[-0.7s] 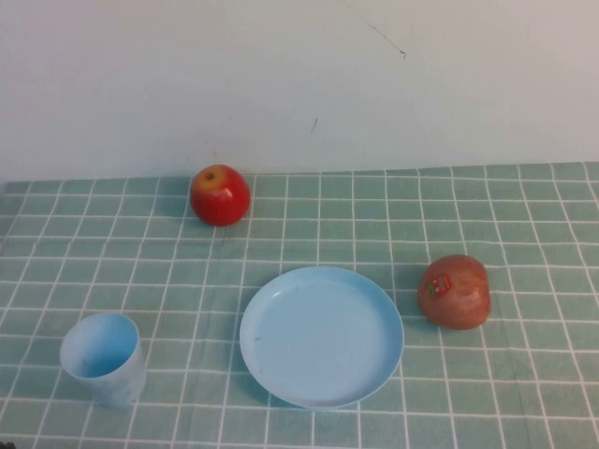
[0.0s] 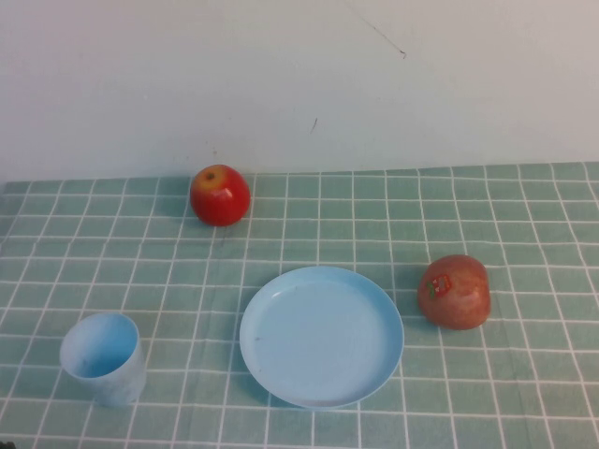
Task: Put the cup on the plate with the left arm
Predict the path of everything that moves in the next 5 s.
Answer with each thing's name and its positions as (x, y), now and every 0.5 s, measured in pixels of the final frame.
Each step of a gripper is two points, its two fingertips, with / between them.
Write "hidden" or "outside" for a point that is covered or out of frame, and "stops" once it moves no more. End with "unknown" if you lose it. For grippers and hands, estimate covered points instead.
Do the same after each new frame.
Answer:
light blue cup: (104, 358) (104, 358) (104, 358) (104, 358) (104, 358) (104, 358) (104, 358) (115, 328) (205, 276) (285, 297) (301, 326)
robot's left gripper: outside outside outside outside outside (11, 301)/(16, 301) (22, 339)/(77, 341) (93, 357)/(97, 358) (177, 240)/(178, 240) (279, 304)/(280, 304) (270, 248)/(281, 253)

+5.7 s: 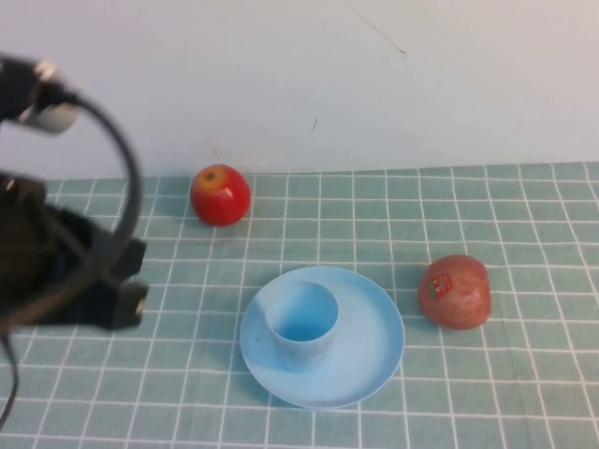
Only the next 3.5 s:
robot's left gripper: (146, 244)/(146, 244) (98, 333)/(98, 334) (39, 304)/(40, 304) outside outside outside outside outside

